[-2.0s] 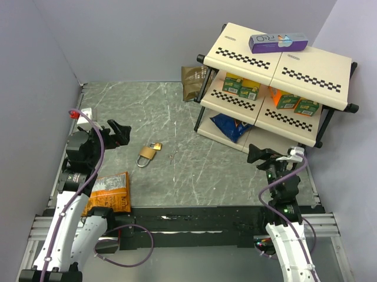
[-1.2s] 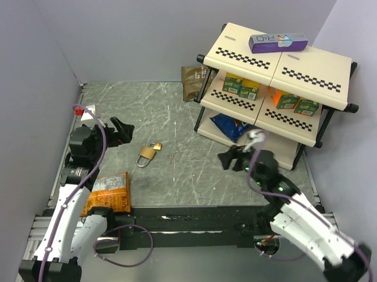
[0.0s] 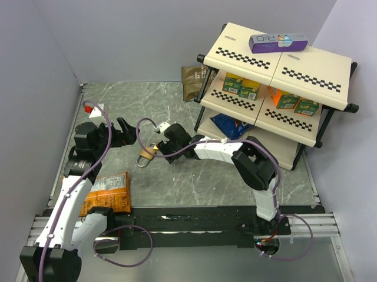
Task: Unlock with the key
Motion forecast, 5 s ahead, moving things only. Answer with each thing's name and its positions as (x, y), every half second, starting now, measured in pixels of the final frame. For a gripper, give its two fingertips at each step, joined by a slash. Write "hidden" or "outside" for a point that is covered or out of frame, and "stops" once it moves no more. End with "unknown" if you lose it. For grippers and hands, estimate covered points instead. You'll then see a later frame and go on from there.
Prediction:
robot's left gripper: (120, 131)/(138, 129) (122, 132)/(140, 130) (122, 132)/(140, 130) (123, 132)/(140, 130) (130, 130)/(146, 132) (160, 142)/(167, 154) (174, 154)/(176, 165) (178, 162)/(178, 167) (178, 165)/(178, 165) (177, 162)/(177, 162) (175, 160)/(175, 160)
robot's right gripper: (166, 159)/(173, 151) (167, 160)/(173, 153) (169, 157)/(171, 154) (175, 157)/(175, 157) (179, 152)/(179, 152) (176, 149)/(176, 149) (173, 152)/(173, 152) (172, 153)/(172, 153) (175, 151)/(175, 151) (178, 151)/(178, 150) (177, 154)/(181, 152)

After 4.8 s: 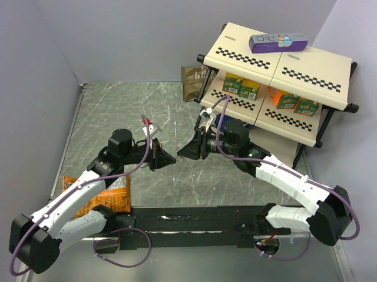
small silver keys: (179, 157) (179, 159) (183, 164) (182, 165) (181, 165) (185, 165) (185, 163) (185, 163) (184, 164) (183, 162) (176, 158)
robot's left gripper: (175, 160)/(175, 160) (175, 161)/(175, 161) (178, 166)/(178, 166) (178, 168)/(178, 168) (173, 156)/(182, 162) (179, 157)/(184, 150) (186, 164)/(191, 156) (188, 162)/(190, 158) (188, 161)/(188, 161) (186, 156)/(186, 156) (177, 149)/(177, 149)
robot's right gripper: (177, 153)/(180, 152) (177, 156)/(183, 152) (179, 161)/(182, 158) (180, 162)/(180, 162) (181, 163)/(181, 163) (187, 162)/(187, 162) (183, 162)/(183, 162) (183, 162)/(183, 162) (183, 165)/(183, 165) (181, 174)/(191, 160) (188, 167)/(202, 153)

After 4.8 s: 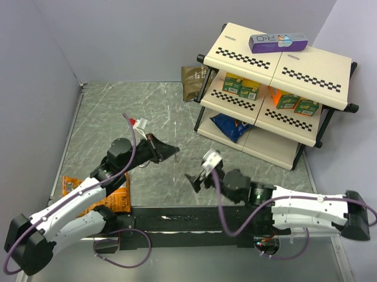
small silver keys: (176, 156) (176, 163) (176, 168) (176, 171) (175, 172) (174, 173) (178, 165) (188, 162) (202, 162) (208, 161) (208, 161)
robot's left gripper: (178, 148)/(179, 148) (179, 156)/(179, 156) (179, 160)/(179, 160) (180, 161)/(180, 162) (181, 162)/(181, 162) (181, 162)/(181, 162) (180, 157)/(181, 165) (161, 147)/(173, 149) (154, 170)/(169, 164) (146, 164)/(161, 155) (142, 152)/(157, 144)
robot's right gripper: (185, 173)/(200, 158) (182, 174)/(187, 162) (178, 172)/(180, 167) (177, 171)/(178, 167) (177, 170)/(177, 168) (176, 169)/(176, 169) (177, 167)/(177, 167) (188, 160)/(188, 160) (205, 162)/(205, 162) (209, 164)/(209, 164) (208, 165)/(208, 165)

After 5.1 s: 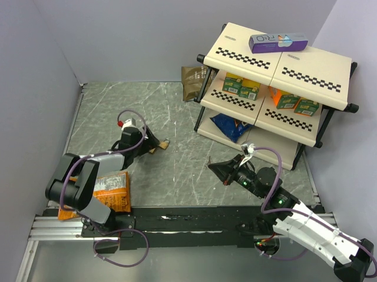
small silver keys: (209, 162) (209, 164) (208, 166) (209, 169) (210, 170) (210, 170) (210, 171) (211, 171) (204, 174) (194, 174) (175, 170)
large brass padlock: (148, 148) (150, 146) (151, 145) (154, 143) (159, 140) (162, 139) (164, 137) (164, 137) hidden hidden hidden
small brass padlock: (164, 144) (165, 144) (166, 145) (166, 145) (167, 145) (166, 146) (166, 146) (166, 146) (167, 151) (168, 154) (168, 154)
robot's left gripper: (143, 149)/(158, 141) (145, 144)/(160, 138) (141, 142)/(158, 136) (145, 145)/(161, 139) (153, 138)/(170, 133) (151, 140)/(169, 138) (154, 140)/(169, 139) (156, 139)/(169, 140) (156, 148)/(169, 147) (156, 146)/(169, 144) (160, 147)/(173, 145)
robot's right gripper: (209, 165)/(209, 165) (209, 168)/(209, 168) (208, 170)/(208, 170) (209, 172)/(209, 172) (210, 173)/(210, 173) (210, 174)/(210, 174) (210, 174)/(210, 174) (211, 174)/(211, 174) (207, 176)/(207, 176) (193, 178)/(193, 178) (175, 171)/(175, 171)

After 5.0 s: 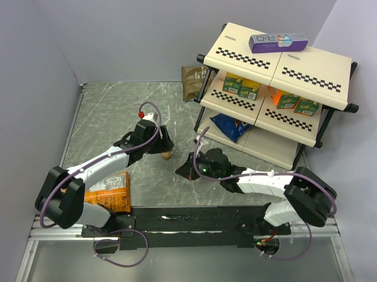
small silver keys: (175, 170) (172, 165) (171, 160) (170, 157) (169, 157) (169, 157) (169, 159) (169, 158) (169, 157) stops
robot's right gripper: (176, 171)/(176, 171) (173, 167)/(173, 167) (172, 162)/(172, 162) (171, 158)/(171, 158) (170, 158)/(170, 158) (170, 159)/(170, 159) (170, 161)/(170, 161) (170, 161)/(170, 161) (170, 160)/(170, 160) (170, 159)/(170, 159) (170, 156)/(170, 156)

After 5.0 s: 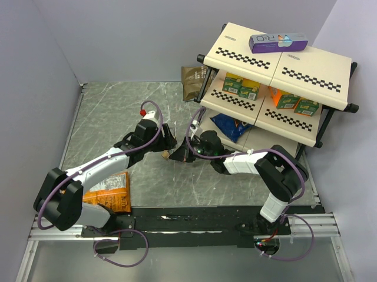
small silver keys: (169, 155) (169, 153) (170, 151) (171, 150) (172, 149) (173, 148) (174, 147) (175, 145) (175, 143) (175, 144) (174, 146)
large brass padlock: (174, 137) (174, 136) (174, 134) (175, 133) (176, 133) (176, 132) (176, 132) (176, 130) (174, 128) (172, 130) (171, 131)
robot's left gripper: (163, 144)/(176, 142) (164, 143)/(176, 141) (165, 141)/(177, 139) (166, 140)/(179, 138) (167, 140)/(179, 138) (167, 139)/(180, 137) (168, 139)/(181, 138) (169, 138)/(182, 136) (168, 137)/(180, 134) (168, 139)/(179, 137) (168, 141)/(179, 139)
robot's right gripper: (170, 156)/(170, 156) (170, 155)/(170, 155) (171, 153)/(171, 153) (172, 152)/(172, 152) (173, 151)/(173, 151) (174, 151)/(174, 151) (175, 147)/(175, 147) (175, 145)/(175, 145) (174, 142)/(174, 142) (175, 145)/(175, 145) (175, 146)/(175, 146)

